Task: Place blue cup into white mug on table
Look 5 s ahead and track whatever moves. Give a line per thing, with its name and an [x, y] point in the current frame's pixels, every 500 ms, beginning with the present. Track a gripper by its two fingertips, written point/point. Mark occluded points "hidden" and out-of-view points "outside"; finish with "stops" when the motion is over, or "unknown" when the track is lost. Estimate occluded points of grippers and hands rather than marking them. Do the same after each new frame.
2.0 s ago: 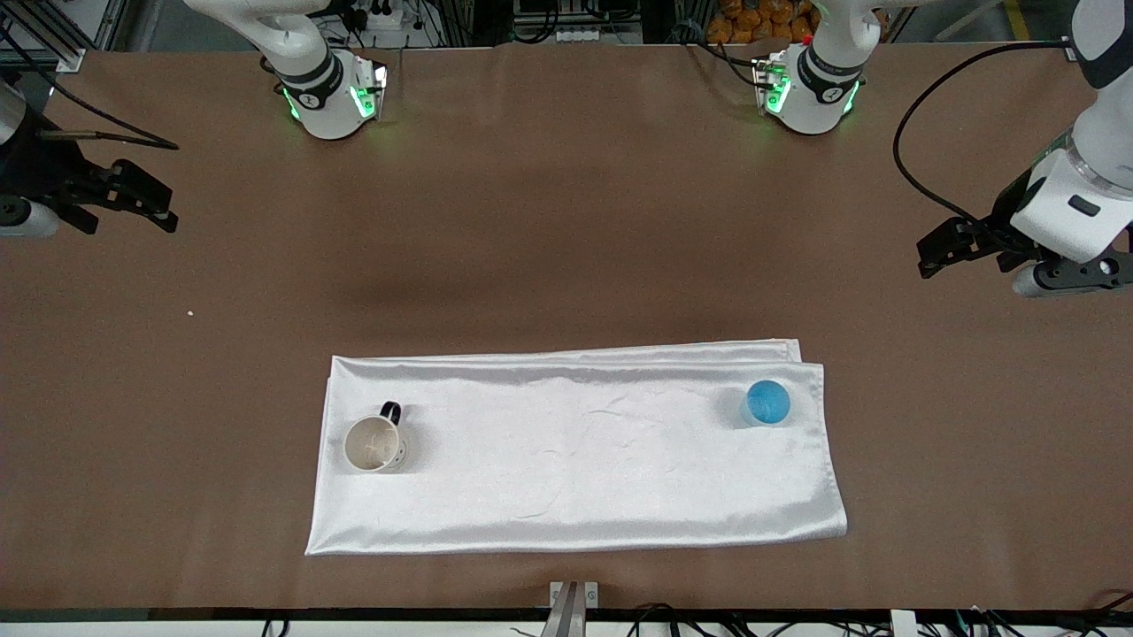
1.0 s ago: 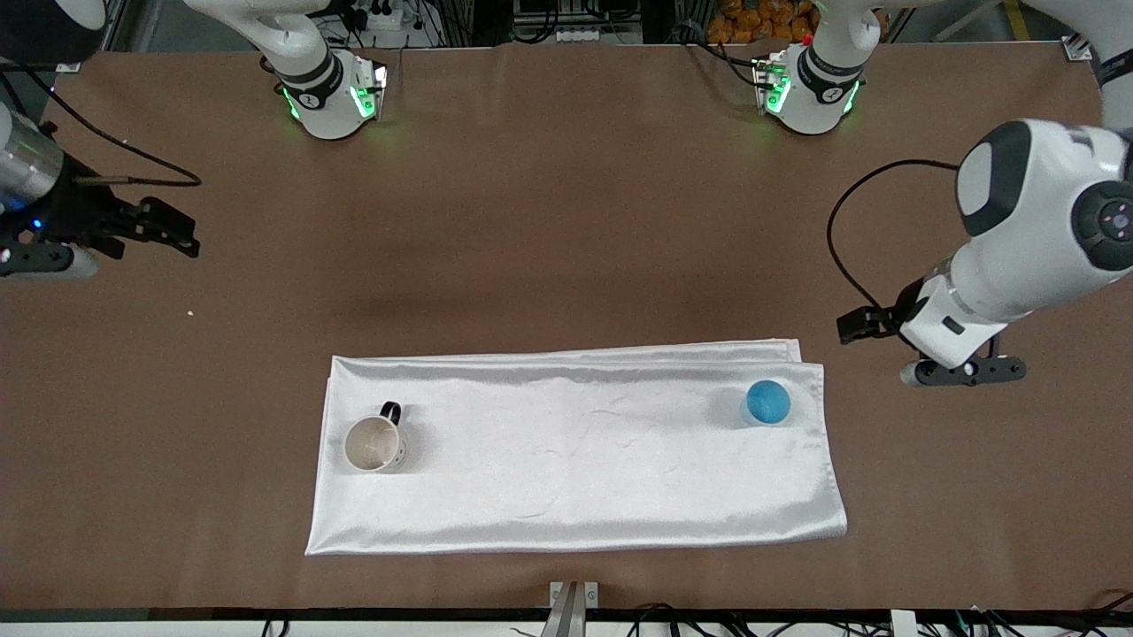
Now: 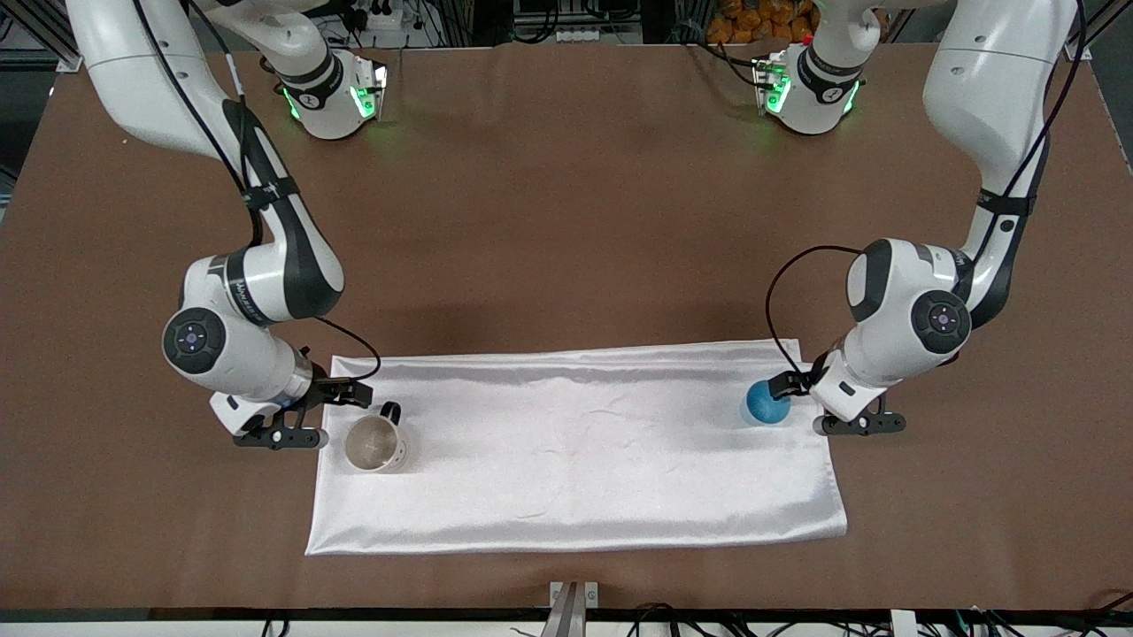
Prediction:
white mug with black handle: [375, 442] [375, 442] [377, 442] [379, 442] [379, 444] [378, 451] [371, 450] [362, 398] [417, 330] [479, 293] [511, 283]
blue cup: [765, 403] [765, 403] [772, 396] [772, 402] [776, 410] [780, 414] [792, 411] [775, 398] [767, 388] [731, 375] [715, 369]
robot's left gripper: [776, 396]/[824, 394] [771, 400]/[810, 399] [782, 401]/[787, 401] [785, 406]/[788, 406] [789, 414]/[791, 414] [792, 418]/[794, 418] [806, 416]/[809, 415] [791, 405]/[794, 405] [786, 393]/[789, 393] [748, 381]/[750, 381] [729, 372]/[732, 372]
robot's right gripper: [314, 402]/[364, 402] [332, 419]/[380, 419] [339, 423]/[388, 422] [351, 414]/[400, 415] [357, 421]/[404, 422] [374, 428]/[400, 429] [380, 429]/[384, 429] [367, 377]/[371, 377] [416, 302]/[421, 303] [496, 264]/[500, 264] [524, 255]/[528, 256]

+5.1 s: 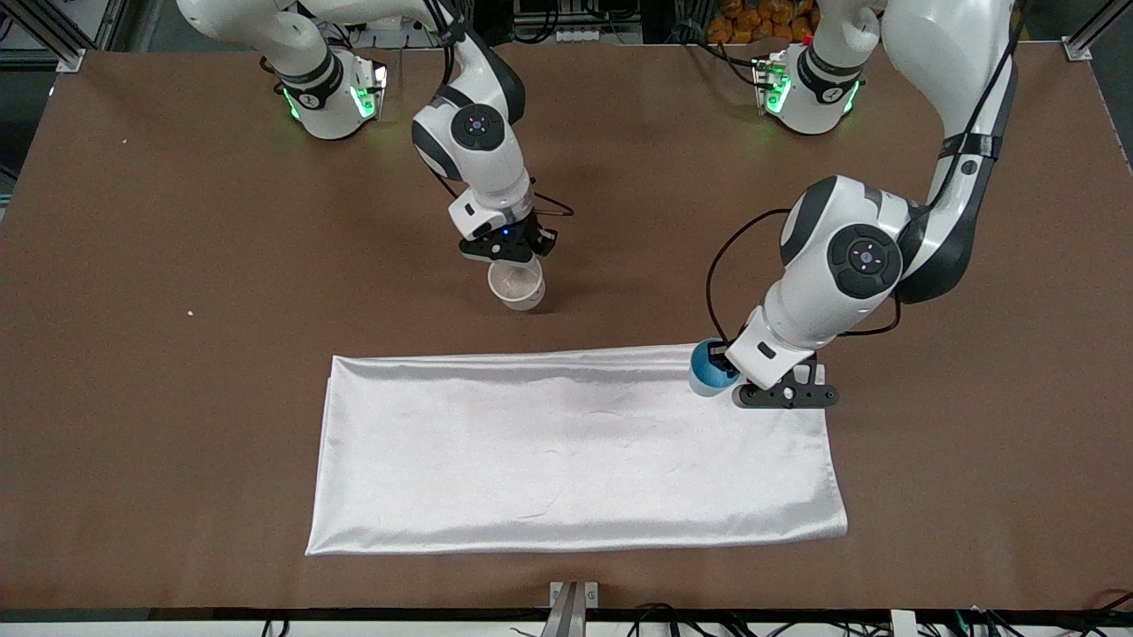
blue cup: [713, 368] [719, 370] [715, 368] [666, 349] [578, 298] [535, 272] [521, 271] [525, 279] stops
robot's left gripper: [729, 372]/[732, 372] [734, 374]/[737, 374] [731, 373]/[734, 373] [684, 352]/[687, 352] [594, 294]/[597, 294] [548, 266]/[550, 266] [535, 268]/[537, 268] [537, 272]/[541, 272] [526, 284]/[564, 280] [560, 311]/[615, 304] [645, 301]/[709, 292]
robot's right gripper: [527, 256]/[531, 257] [538, 258]/[546, 260] [511, 242]/[553, 256] [398, 314]/[450, 327] [265, 365]/[317, 371] [229, 372]/[281, 378] [155, 327]/[215, 334] [108, 279]/[173, 286] [140, 258]/[207, 259] [126, 243]/[196, 242] [117, 225]/[188, 224]

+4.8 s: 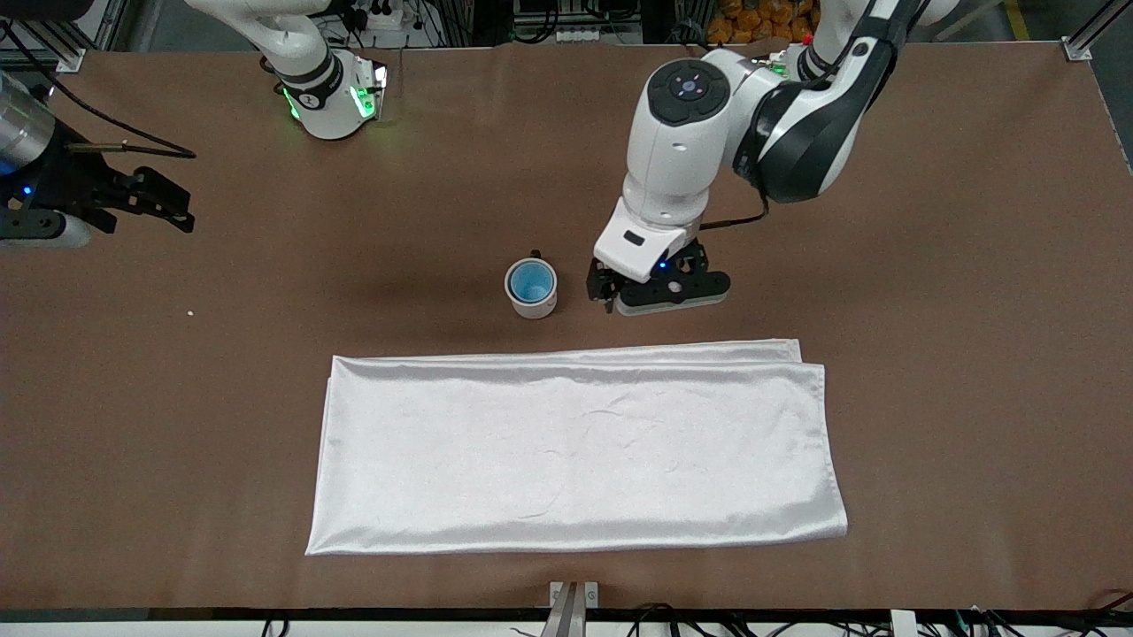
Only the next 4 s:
robot's left gripper: [611, 308]/[671, 299] [740, 305]/[809, 295] [852, 302]/[921, 288] [919, 296]/[991, 285] [961, 292]/[1036, 285] [973, 285]/[1049, 278] [976, 280]/[1052, 274] [969, 270]/[1045, 265] [954, 260]/[1027, 257]

